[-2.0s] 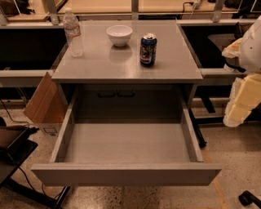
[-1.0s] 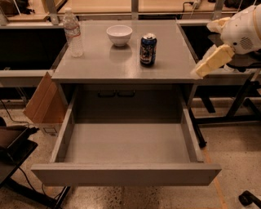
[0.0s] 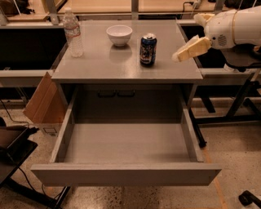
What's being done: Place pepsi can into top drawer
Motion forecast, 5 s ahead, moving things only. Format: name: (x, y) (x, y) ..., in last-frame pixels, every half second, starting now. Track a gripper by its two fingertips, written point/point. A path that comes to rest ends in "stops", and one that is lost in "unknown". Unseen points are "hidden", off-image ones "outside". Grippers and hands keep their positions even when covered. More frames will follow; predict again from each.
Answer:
blue Pepsi can: (148, 50) (148, 50) (148, 50) (148, 50) (145, 50) (142, 50) (140, 50) (137, 50) (135, 49) (134, 54) (138, 68)
robot gripper: (174, 58)/(195, 17) (164, 55)/(186, 19) (151, 50)/(175, 22) (142, 54)/(166, 30) (135, 54)/(153, 37) (131, 53)/(144, 41) (130, 52)/(142, 41) (127, 52)/(139, 41) (124, 53)/(136, 39) (123, 58)/(136, 43) (127, 72)/(139, 58)

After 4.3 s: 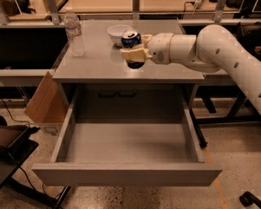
blue Pepsi can: (133, 49) (136, 63) (140, 77) (142, 91) (141, 103) (140, 108) (138, 112) (135, 116) (132, 122) (131, 122) (132, 124)
robot gripper: (122, 53)/(135, 38) (125, 67)/(138, 53) (129, 81)/(141, 67) (132, 95)/(143, 82) (131, 107)/(143, 95) (130, 111)/(142, 100) (128, 116)/(140, 103) (125, 121)/(136, 107) (123, 128)/(133, 112) (122, 128)/(132, 113) (120, 134)/(135, 109)

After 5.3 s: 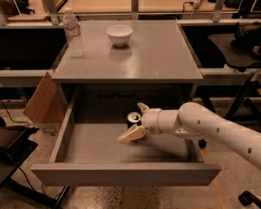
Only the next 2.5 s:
robot gripper: (119, 140)/(138, 104) (120, 139)/(139, 104) (129, 134)/(146, 98) (152, 120)/(162, 84) (153, 119)/(163, 82) (170, 110)/(184, 65)

